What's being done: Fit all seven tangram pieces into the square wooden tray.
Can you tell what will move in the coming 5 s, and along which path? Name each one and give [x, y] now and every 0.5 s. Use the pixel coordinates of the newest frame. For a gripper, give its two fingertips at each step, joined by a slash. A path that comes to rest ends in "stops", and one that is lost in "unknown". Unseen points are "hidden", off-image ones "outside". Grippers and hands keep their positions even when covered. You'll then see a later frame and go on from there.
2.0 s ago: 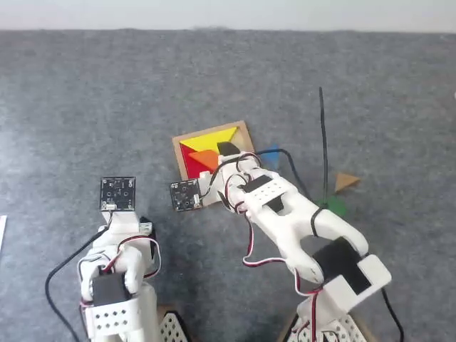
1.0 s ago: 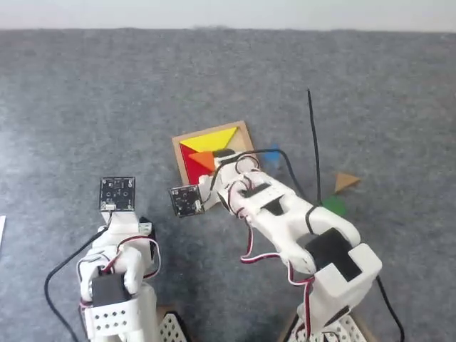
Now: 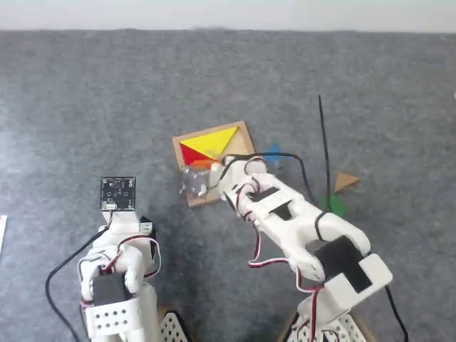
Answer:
orange parallelogram piece: [210, 165] [234, 149] [226, 140] [221, 137] [220, 140] [220, 142] hidden [229, 167] stops
right gripper: [217, 168]/[218, 160] [234, 156]/[240, 152] [225, 149]/[232, 148] [218, 146]/[225, 147] [217, 148]/[224, 149] [218, 151]/[227, 153] [223, 159]/[236, 161] [236, 160]/[248, 161] [237, 159]/[248, 157] [237, 165]/[246, 163] [237, 169]/[246, 166]

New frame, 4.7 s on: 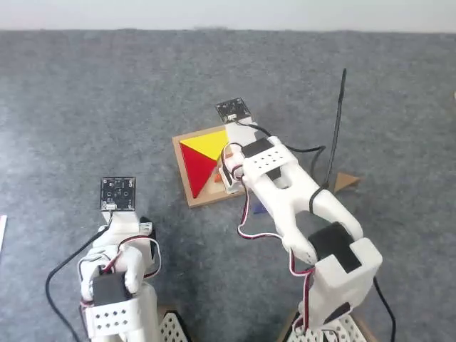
orange parallelogram piece: [229, 167] [229, 167] [229, 167] [229, 167] [229, 167] [230, 171] [231, 178] stops
square wooden tray: [217, 164] [217, 164] [217, 164] [217, 164] [217, 164] [219, 167] [223, 172] stops
right gripper: [237, 170]/[246, 167] [238, 168]/[246, 165] [238, 166]/[246, 163] [239, 178]/[246, 174] [243, 177]/[250, 173] [243, 177]/[250, 173] [241, 179]/[247, 174] [240, 171]/[246, 166] [240, 166]/[244, 160] [242, 161]/[246, 155] [239, 172]/[242, 165]

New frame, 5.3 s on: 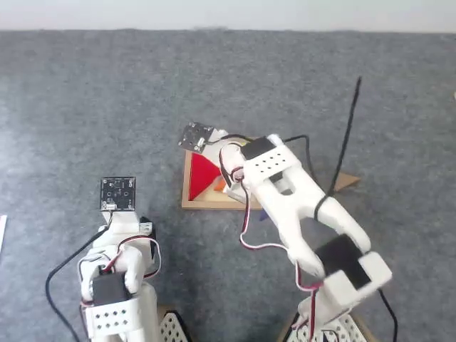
orange parallelogram piece: [232, 179] [232, 178] [232, 177] hidden hidden hidden hidden hidden [247, 176] [249, 171] [249, 171]
right gripper: [237, 177]/[240, 170] [235, 170]/[239, 163] [241, 162]/[244, 156] [209, 173]/[212, 167] [210, 173]/[212, 166] [207, 173]/[209, 167] [211, 177]/[213, 170] [218, 170]/[220, 163] [227, 165]/[229, 158] [228, 157]/[232, 151] [223, 146]/[227, 140]

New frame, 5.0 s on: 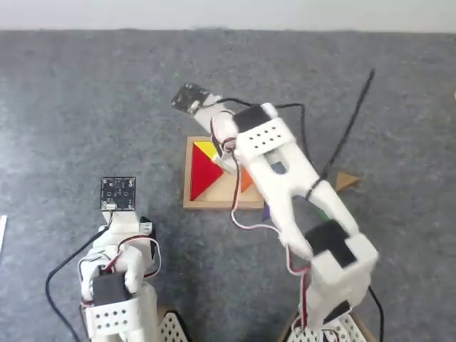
right gripper: [223, 146]/[227, 140] [274, 112]/[281, 108] [294, 121]/[301, 119] [270, 142]/[277, 138] [244, 168]/[250, 164] [238, 189]/[243, 183] [239, 189]/[245, 183] [243, 177]/[249, 172] [248, 165]/[255, 161] [251, 153]/[257, 150] [240, 151]/[247, 147]

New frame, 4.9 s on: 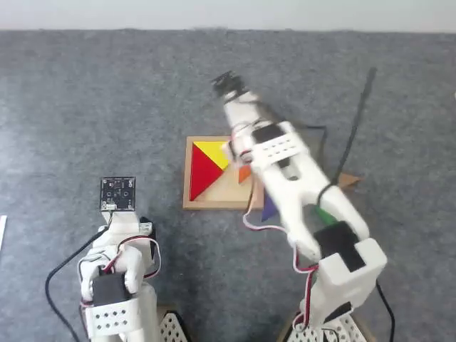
right gripper: [242, 148]/[248, 145] [234, 162]/[241, 157] [239, 155]/[246, 150] [248, 151]/[254, 147] [274, 163]/[281, 158] [300, 174]/[308, 170] [320, 186]/[331, 182] [329, 187]/[345, 184] [318, 192]/[333, 186] [276, 206]/[286, 192] [272, 204]/[273, 186]

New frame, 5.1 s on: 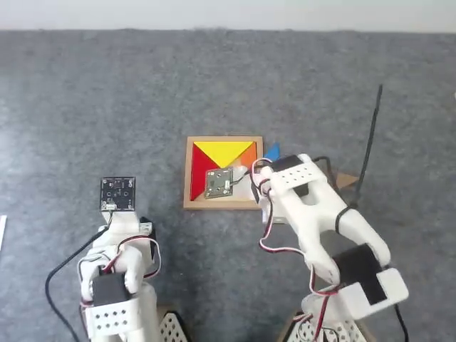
right gripper: [271, 204]/[271, 185] [271, 202]/[271, 184] [279, 200]/[283, 182] [280, 203]/[280, 187] [280, 204]/[280, 189] [279, 205]/[280, 191] [278, 208]/[278, 194] [275, 213]/[274, 198] [276, 216]/[274, 199] stops

